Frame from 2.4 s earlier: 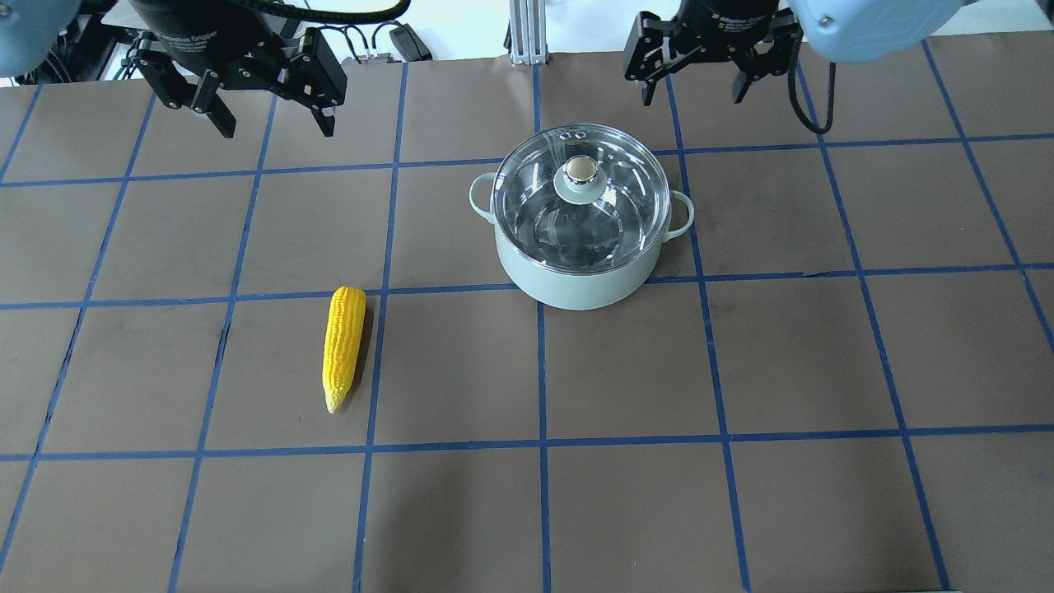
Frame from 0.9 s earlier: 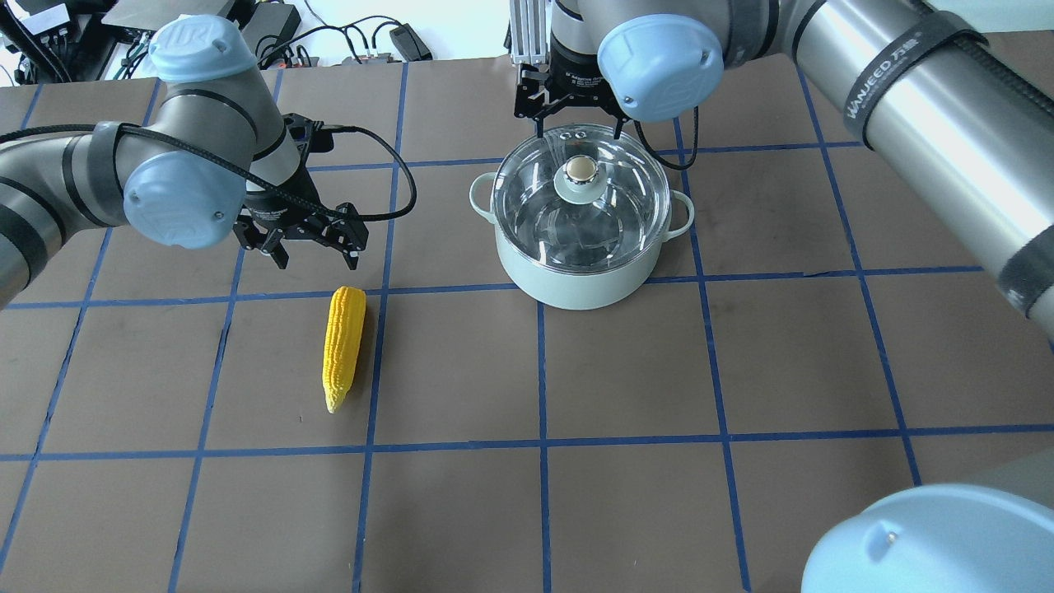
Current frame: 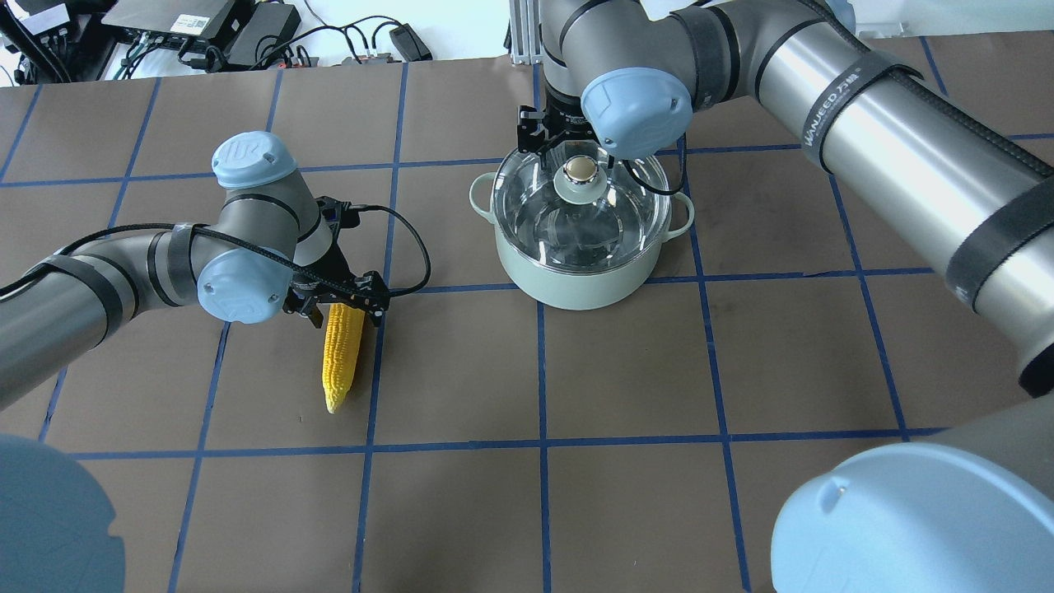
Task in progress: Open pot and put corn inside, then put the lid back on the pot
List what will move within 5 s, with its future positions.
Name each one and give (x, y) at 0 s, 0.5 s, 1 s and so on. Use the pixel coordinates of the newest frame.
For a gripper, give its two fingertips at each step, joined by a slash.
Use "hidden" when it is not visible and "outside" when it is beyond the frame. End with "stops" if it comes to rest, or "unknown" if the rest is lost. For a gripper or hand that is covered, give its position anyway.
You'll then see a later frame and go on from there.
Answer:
yellow corn cob: (343, 348) (344, 356) (342, 355) (340, 335) (350, 297) (405, 232) (483, 198) (543, 196) (567, 189) (572, 185) (591, 205)
glass pot lid with knob: (580, 198) (580, 198) (582, 191) (637, 194) (692, 209) (745, 235) (793, 243) (812, 245) stops
robot's left gripper: (322, 322)/(377, 321) (341, 332)/(367, 333) (341, 331)/(363, 332) (336, 323)/(358, 324) (342, 278)/(364, 276) (395, 205)/(420, 202) (481, 161)/(507, 160) (531, 174)/(556, 173) (558, 161)/(582, 159) (560, 147)/(589, 145) (543, 154)/(604, 150)
robot's right gripper: (546, 166)/(608, 165) (561, 173)/(600, 172) (566, 160)/(600, 159) (589, 139)/(628, 137) (672, 173)/(715, 169) (713, 203)/(760, 198) (784, 203)/(832, 199) stops

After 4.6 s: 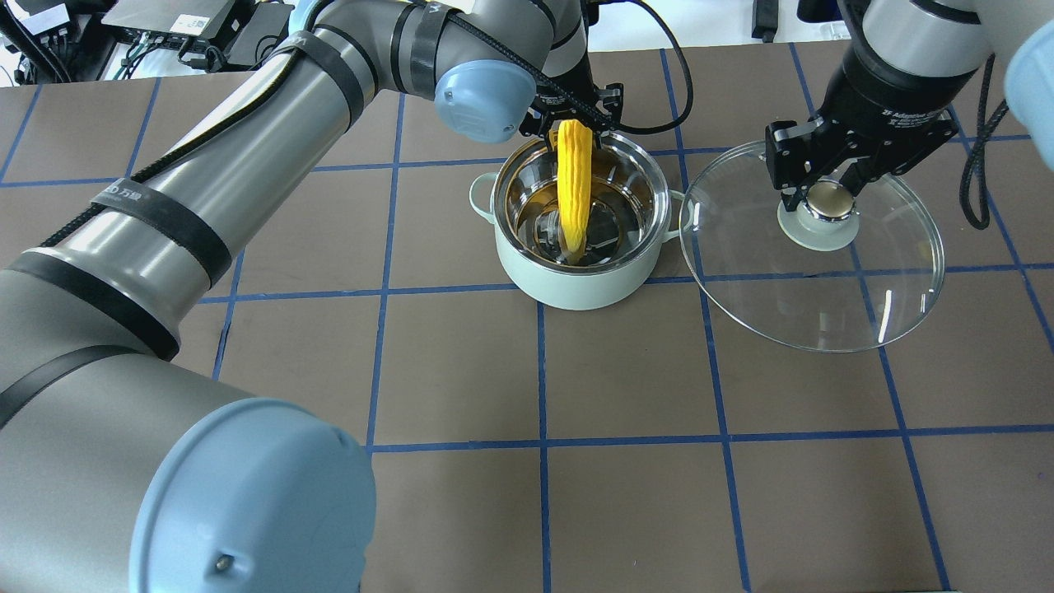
yellow corn cob: (573, 184) (595, 209) stops
glass pot lid with knob: (812, 245) (810, 242) (803, 192) (740, 157) (620, 165) (589, 174) (583, 187) (580, 193) stops
robot's left gripper: (556, 145)/(594, 143) (543, 153)/(603, 149) (495, 142)/(559, 143) (304, 120)/(377, 120) (223, 97)/(312, 93) (225, 114)/(315, 111) (224, 107)/(315, 103) (227, 107)/(317, 103) (240, 110)/(327, 103) stops
robot's right gripper: (788, 207)/(836, 202) (787, 205)/(835, 200) (781, 157)/(828, 153) (722, 123)/(765, 121) (603, 132)/(641, 132) (571, 144)/(605, 145) (568, 160)/(602, 160) (563, 166)/(597, 167) stops

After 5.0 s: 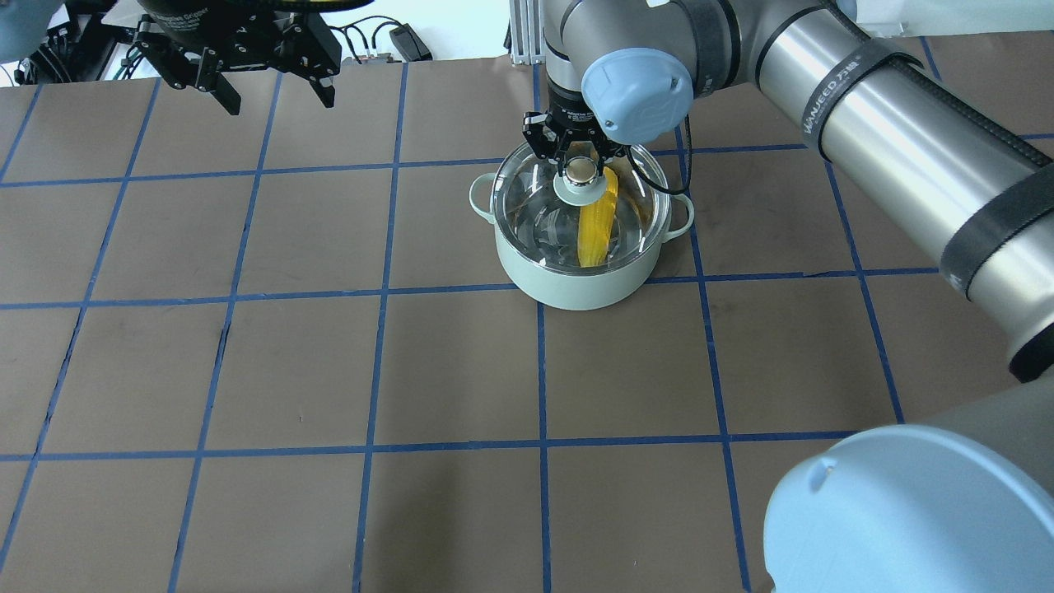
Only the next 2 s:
robot's right gripper: (564, 174)/(597, 174) (552, 164)/(608, 163) (567, 177)/(642, 176) (606, 217)/(692, 215) (688, 176)/(781, 176)

